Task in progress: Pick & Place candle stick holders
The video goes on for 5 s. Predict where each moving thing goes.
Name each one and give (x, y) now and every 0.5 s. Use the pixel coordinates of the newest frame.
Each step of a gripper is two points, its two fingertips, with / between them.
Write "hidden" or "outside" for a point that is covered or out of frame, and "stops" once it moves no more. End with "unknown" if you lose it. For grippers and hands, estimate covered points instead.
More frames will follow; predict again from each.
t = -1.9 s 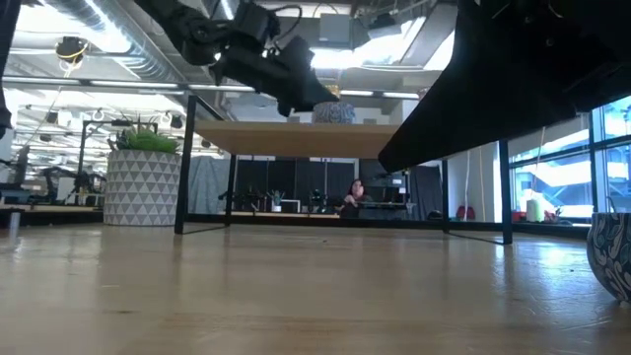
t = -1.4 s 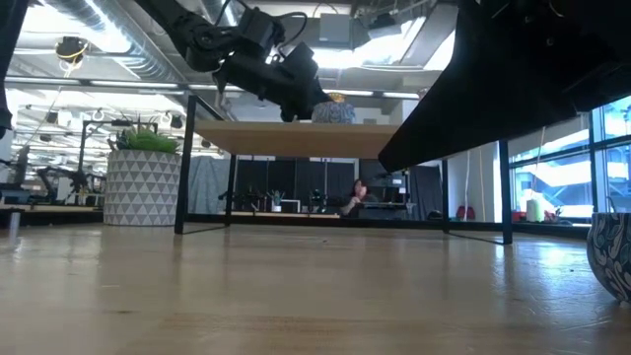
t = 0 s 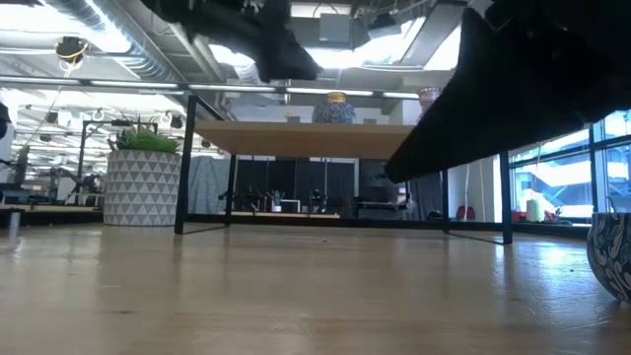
blue paisley candle tin: (629, 257) (629, 257) (629, 257) (629, 257) (626, 258) (620, 259) (613, 259) (472, 246) (459, 245) stops
robot's left gripper: (315, 76)/(319, 70) (286, 52)/(281, 39) (267, 34)/(248, 10) (239, 17)/outside (270, 77)/(252, 53) (274, 78)/(255, 54) (273, 77)/(254, 54) (273, 78)/(254, 55) (272, 82)/(253, 59) (272, 81)/(253, 58) (271, 87)/(252, 65)
robot's right gripper: (387, 178)/(403, 174) (383, 176)/(399, 172) outside/(383, 13) outside outside outside outside (526, 223)/(554, 219) outside outside outside

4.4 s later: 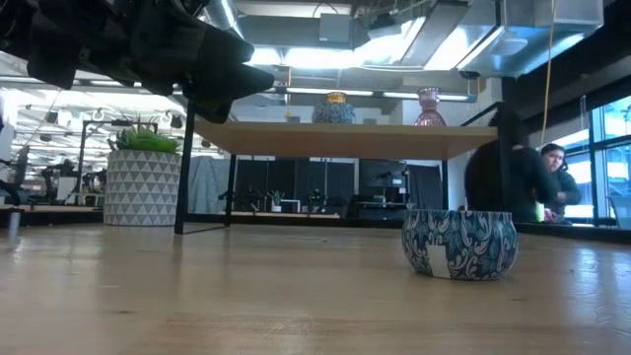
orange patterned candle tin: hidden hidden hidden hidden hidden hidden (456, 9) hidden (441, 59) (440, 73) (439, 91)
robot's left gripper: (272, 81)/(253, 58) (271, 87)/(252, 65) (271, 87)/(253, 65) (271, 88)/(253, 66) (271, 88)/(253, 66) (270, 90)/(252, 68) (269, 94)/(251, 72) (264, 99)/(243, 77) stops
robot's right gripper: outside outside outside outside outside (525, 66)/(543, 114) (427, 22)/(461, 35) outside/(421, 6) (409, 75)/(433, 75) (412, 99)/(435, 107) (405, 109)/(430, 119)

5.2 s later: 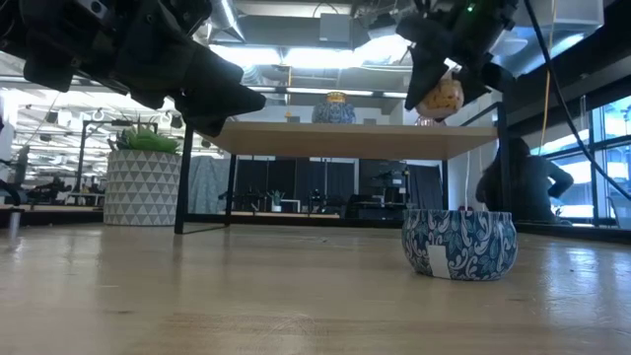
orange patterned candle tin: (439, 98) (436, 112) stops
robot's right gripper: (406, 110)/(433, 121) (404, 134)/(433, 139) (404, 134)/(433, 139) (403, 131)/(432, 135) (401, 130)/(430, 134) (394, 127)/(430, 134) (381, 89)/(417, 101) (372, 26)/(400, 56) (456, 66)/(481, 85) (484, 91)/(488, 91) (446, 95)/(447, 95)

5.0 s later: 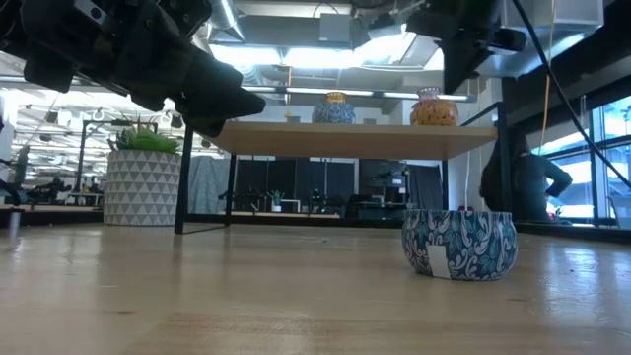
robot's left gripper: (262, 106)/(241, 86) (262, 106)/(241, 86) (262, 106)/(241, 86) (262, 106)/(241, 86) (262, 106)/(241, 87) (262, 106)/(240, 86) (263, 83)/(239, 57) (220, 20)/outside outside outside outside
robot's right gripper: (446, 95)/(447, 95) (440, 93)/(440, 93) (441, 104)/(441, 104) (434, 107)/(435, 107) (436, 105)/(436, 105) (418, 1)/(418, 2) outside outside outside (338, 2)/(339, 3) (332, 5)/(333, 6)

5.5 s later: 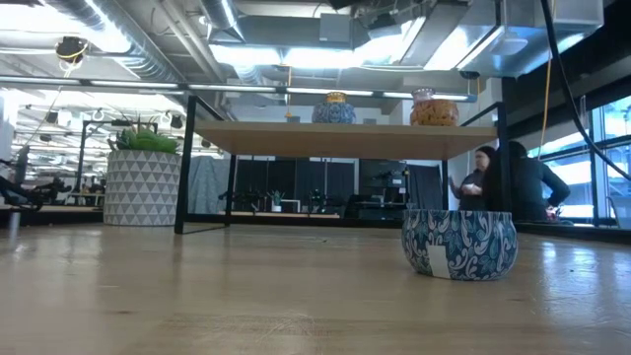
pink ribbed glass candlestick holder: hidden (69, 192) (82, 193) (131, 194) (150, 195) (162, 196) (174, 196) (183, 192) (193, 188) (200, 169) (208, 146)
robot's left gripper: outside (39, 194)/(0, 206) (90, 163)/(64, 168) (145, 166)/(139, 173) (187, 174)/(188, 177) (198, 162)/(205, 165) (196, 178)/(205, 177) (210, 184)/(218, 183) (222, 169)/(229, 168) (228, 151)/(234, 149) (231, 132)/(237, 128)
robot's right gripper: (331, 6)/(332, 7) (345, 3)/(345, 3) (349, 6)/(349, 7) (350, 5)/(350, 6) (350, 6)/(351, 7) (351, 6)/(351, 7) (350, 5)/(350, 6) (351, 6)/(351, 7) (352, 7)/(352, 8) (360, 17)/(360, 18) (362, 20)/(363, 21)

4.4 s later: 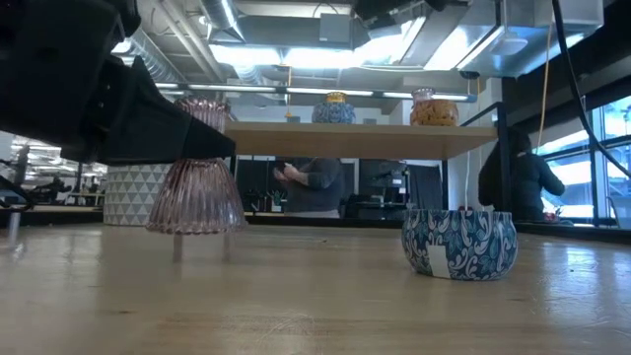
pink ribbed glass candlestick holder: (199, 170) (201, 165) (237, 71) (253, 55) (265, 89) (261, 104) stops
robot's left gripper: (228, 152)/(234, 150) (229, 146)/(235, 144) (255, 59)/(263, 54) (259, 35)/(267, 30) (271, 84)/(277, 80) (267, 100)/(274, 96) (266, 104)/(273, 100) (265, 102)/(274, 97) (247, 92)/(254, 87) (242, 113)/(246, 111) (249, 107)/(249, 107)
robot's right gripper: (359, 16)/(359, 17) (361, 18)/(361, 19) (363, 20)/(363, 21) (363, 20)/(363, 20) (363, 19)/(363, 20) (361, 27)/(362, 27) stops

